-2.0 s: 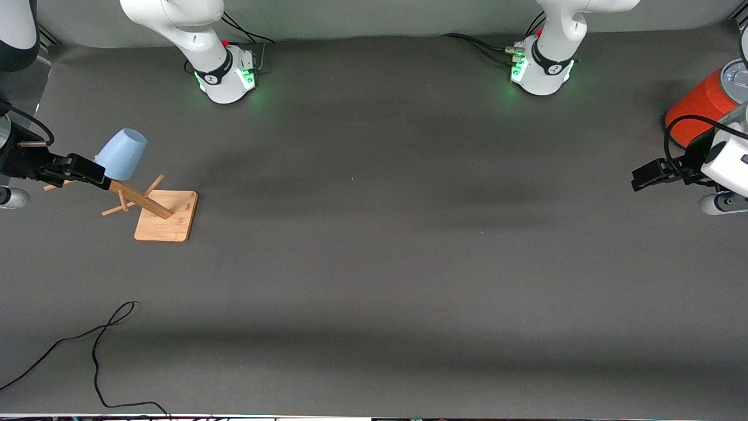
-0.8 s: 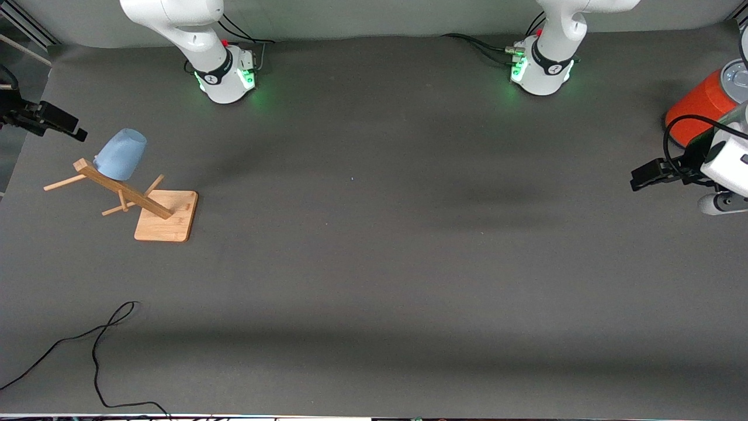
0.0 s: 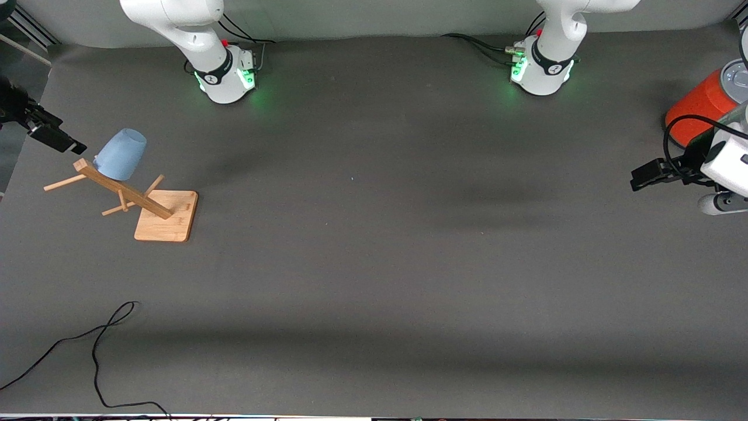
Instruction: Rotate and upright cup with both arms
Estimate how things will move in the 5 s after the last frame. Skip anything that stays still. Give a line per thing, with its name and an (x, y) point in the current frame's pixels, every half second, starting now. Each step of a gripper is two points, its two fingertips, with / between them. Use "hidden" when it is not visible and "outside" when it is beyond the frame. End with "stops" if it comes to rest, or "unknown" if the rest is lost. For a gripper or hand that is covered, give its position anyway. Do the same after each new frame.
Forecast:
light blue cup: (120, 154) (120, 154) (123, 154) (129, 142) (136, 124) (170, 108) (266, 110) (374, 153) (397, 173) (410, 191) (420, 202)
robot's right gripper: (61, 126)/(83, 150) (97, 148)/(116, 171) (112, 151)/(129, 172) (114, 153)/(129, 172) (109, 131)/(124, 150) (155, 103)/(169, 125) (257, 100)/(268, 128) (363, 143)/(370, 171) (409, 172)/(413, 196) (410, 187)/(412, 210) (410, 188)/(411, 213)

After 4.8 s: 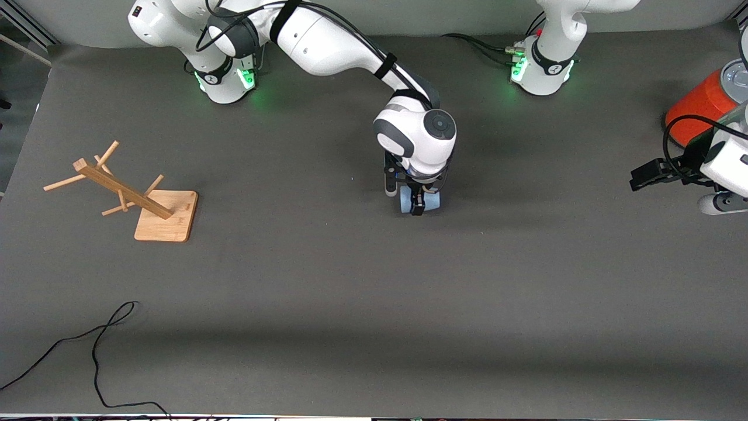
robot's left gripper: (634, 187)/(681, 181) (634, 187)/(681, 181) (634, 187)/(681, 181) (634, 187)/(681, 181) (583, 185)/(629, 179) (459, 204)/(500, 187) (398, 216)/(435, 201) (385, 219)/(417, 216) (398, 214)/(425, 220) (405, 207)/(428, 216) (417, 212)/(424, 215)
robot's right gripper: (411, 188)/(412, 212) (412, 187)/(414, 214) (411, 162)/(413, 192) (304, 135)/(318, 174) (165, 150)/(195, 183) (57, 169)/(92, 188) (46, 193)/(88, 195) (44, 204)/(88, 203) (52, 205)/(97, 203) stops

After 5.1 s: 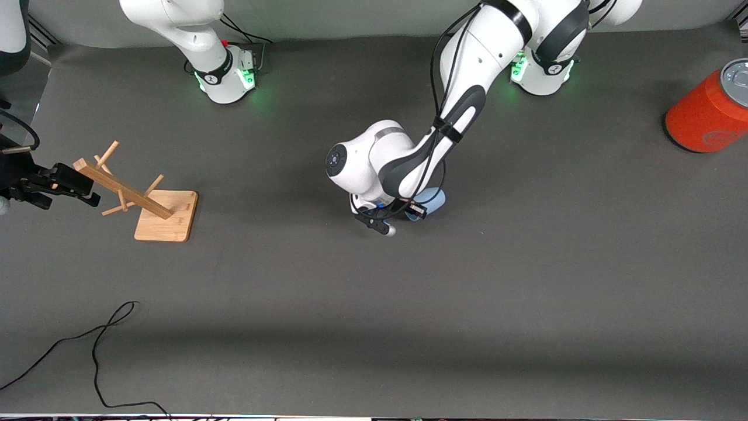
light blue cup: (425, 203) hidden (489, 212) (461, 223) (434, 233) (417, 235) (406, 231) (405, 228) stops
robot's left gripper: (420, 213)/(424, 215) (450, 213)/(452, 214) (510, 223)/(514, 222) (463, 227)/(466, 226) (442, 234)/(444, 233) (424, 235)/(426, 234) (415, 231)/(419, 230) (405, 239)/(429, 229) (413, 246)/(446, 231) (518, 242)/(560, 231) (602, 219)/(646, 206)
robot's right gripper: (51, 205)/(96, 202) (50, 204)/(95, 201) (50, 203)/(95, 200) (54, 196)/(98, 194) (52, 195)/(98, 190) (55, 192)/(100, 187) stops

